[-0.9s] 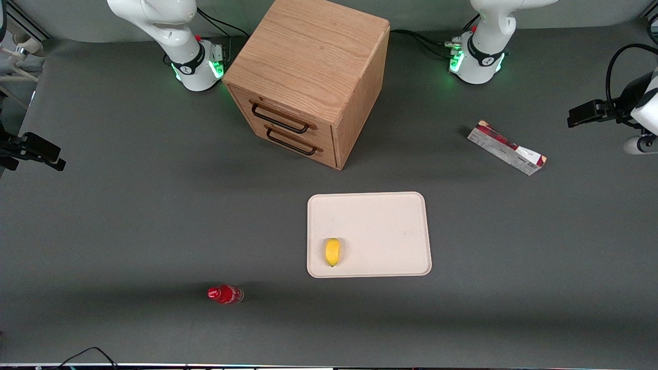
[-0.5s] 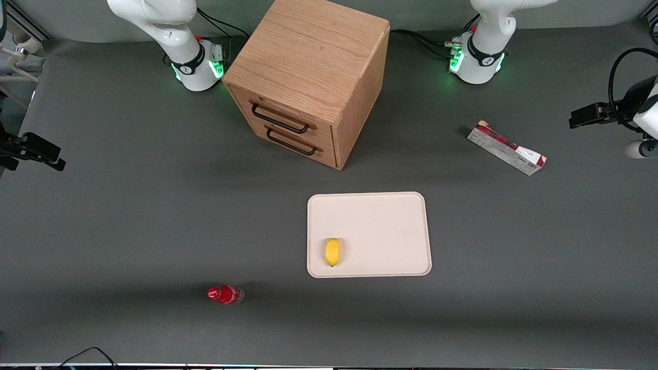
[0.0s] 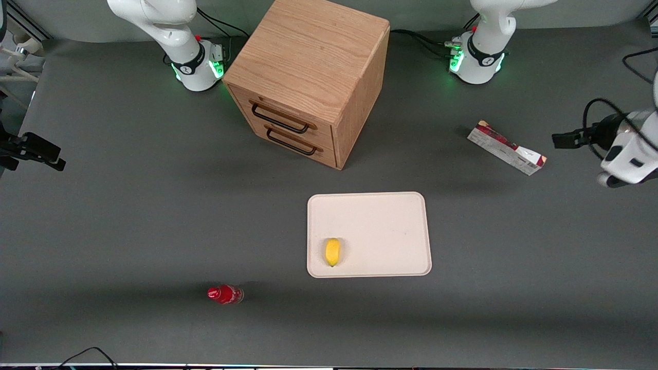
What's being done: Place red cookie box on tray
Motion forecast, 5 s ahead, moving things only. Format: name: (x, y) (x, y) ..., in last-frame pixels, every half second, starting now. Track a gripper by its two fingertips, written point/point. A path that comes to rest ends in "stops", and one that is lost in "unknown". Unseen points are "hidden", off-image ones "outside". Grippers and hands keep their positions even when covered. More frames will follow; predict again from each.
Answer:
red cookie box: (507, 148) (507, 148) (506, 147) (511, 147) (533, 152) (521, 174) (462, 201) (424, 223) (416, 229) stops
gripper: (555, 138)/(592, 128) (518, 153)/(548, 143) (499, 148)/(522, 141) (510, 146)/(512, 145) (537, 151)/(539, 151) (530, 172)/(532, 171) (460, 200)/(461, 199) (420, 225)/(422, 225) (420, 231)/(421, 231) (414, 230)/(430, 228) (441, 225)/(472, 217)

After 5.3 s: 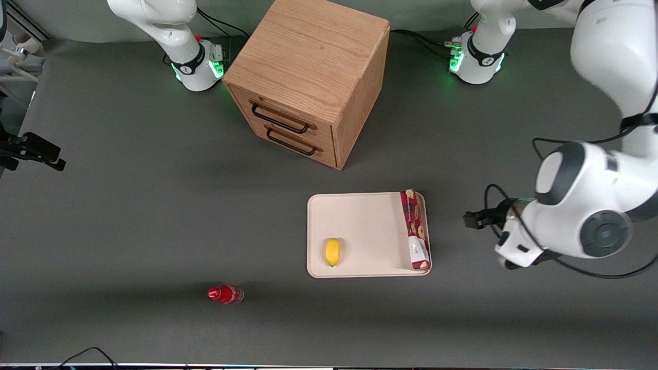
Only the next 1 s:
gripper: (470, 215)/(504, 206) (554, 165)/(595, 159) (566, 108)/(610, 102)

